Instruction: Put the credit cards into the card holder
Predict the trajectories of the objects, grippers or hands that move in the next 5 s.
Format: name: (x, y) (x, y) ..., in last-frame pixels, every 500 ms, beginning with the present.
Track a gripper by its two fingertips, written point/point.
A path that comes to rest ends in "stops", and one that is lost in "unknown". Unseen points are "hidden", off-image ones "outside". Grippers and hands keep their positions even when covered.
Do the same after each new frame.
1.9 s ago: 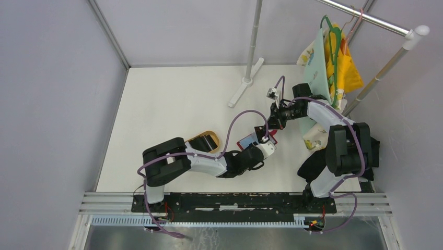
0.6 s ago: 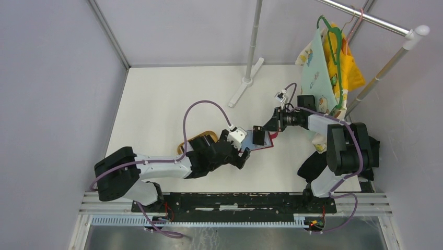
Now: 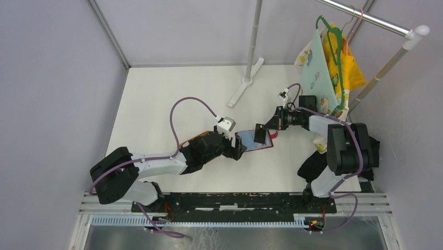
robot's left gripper: (233, 140)/(246, 147) (236, 142)/(247, 147) (234, 143)/(242, 146) (234, 144)/(240, 146) (234, 143)/(240, 146) (234, 143)/(240, 145) (235, 143)/(240, 145) (235, 143)/(240, 145) (235, 141)/(241, 144) (244, 135)/(247, 136) (240, 134)/(242, 135)

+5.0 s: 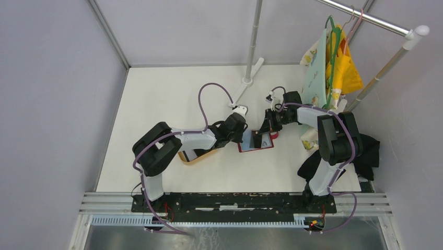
robot's left gripper: (240, 134)/(241, 135) (238, 135)/(240, 135) (237, 137)/(239, 137) (242, 135)/(244, 136) (241, 136)/(242, 136) (240, 136)/(241, 136) (240, 136)/(241, 136) (240, 136)/(242, 136) (257, 141)/(260, 141) (263, 141)/(266, 142) (257, 140)/(260, 140)
robot's right gripper: (259, 133)/(259, 133) (259, 133)/(259, 133) (258, 132)/(258, 132) (256, 134)/(256, 134) (255, 135)/(255, 135) (255, 135)/(255, 135) (252, 135)/(253, 135) stops

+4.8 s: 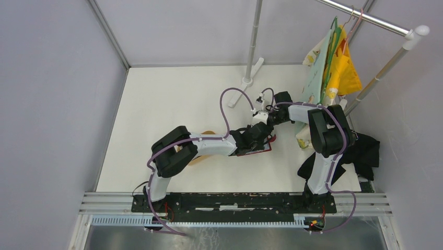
robot's left gripper: (260, 141)/(262, 141) (255, 139)/(257, 140) (250, 139)/(253, 140) (247, 141)/(249, 141) (238, 140)/(241, 140) (230, 145)/(232, 145) (233, 146)/(235, 146) (233, 143)/(238, 144) (230, 141)/(245, 146) (230, 142)/(244, 146) (229, 145)/(241, 147)
robot's right gripper: (251, 135)/(251, 135) (249, 136)/(251, 136) (250, 135)/(252, 134) (252, 132)/(254, 131) (249, 133)/(249, 133) (251, 136)/(251, 136) (250, 137)/(250, 137) (249, 124)/(249, 124) (245, 126)/(245, 125) (249, 131)/(249, 131) (250, 134)/(250, 134)

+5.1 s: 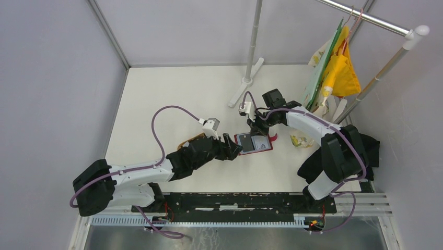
robot's left gripper: (230, 145)/(242, 147) (233, 145)/(245, 147) (235, 144)/(247, 146) (233, 143)/(244, 144) (237, 143)/(244, 143) (238, 143)/(245, 143) (237, 143)/(245, 144) (239, 142)/(246, 143) stops

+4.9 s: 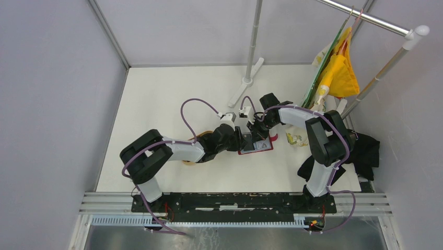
mint green cloth on hanger: (323, 70) (323, 70) (323, 70) (323, 70) (323, 70) (323, 70) (321, 72) (316, 75) stops
robot's right gripper: (252, 141)/(252, 141) (252, 141)/(252, 141) (252, 141)/(252, 141) (252, 141)/(252, 141) (252, 141)/(252, 141) (252, 141)/(252, 141) (255, 133)/(256, 133) (258, 131)/(258, 131) (257, 136)/(257, 136) (253, 141)/(253, 141) (253, 140)/(253, 140)

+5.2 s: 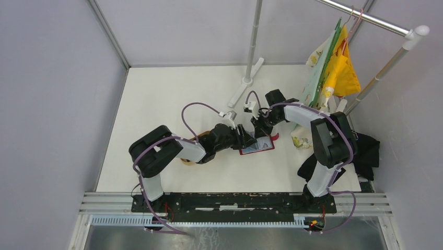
robot's left gripper: (250, 141)/(257, 140) (255, 139)/(263, 139) (259, 139)/(266, 139) (247, 134)/(255, 135) (217, 132)/(232, 132) (185, 132)/(202, 127) (168, 139)/(182, 131) (172, 146)/(182, 139) stops
robot's right gripper: (255, 136)/(255, 136) (262, 125)/(262, 124) (262, 121)/(263, 120) (259, 123)/(260, 121) (257, 132)/(257, 126) (236, 145)/(234, 136) (205, 142)/(204, 133) (201, 143)/(204, 137) (203, 144)/(209, 139) (200, 146)/(207, 142) (197, 149)/(201, 147)

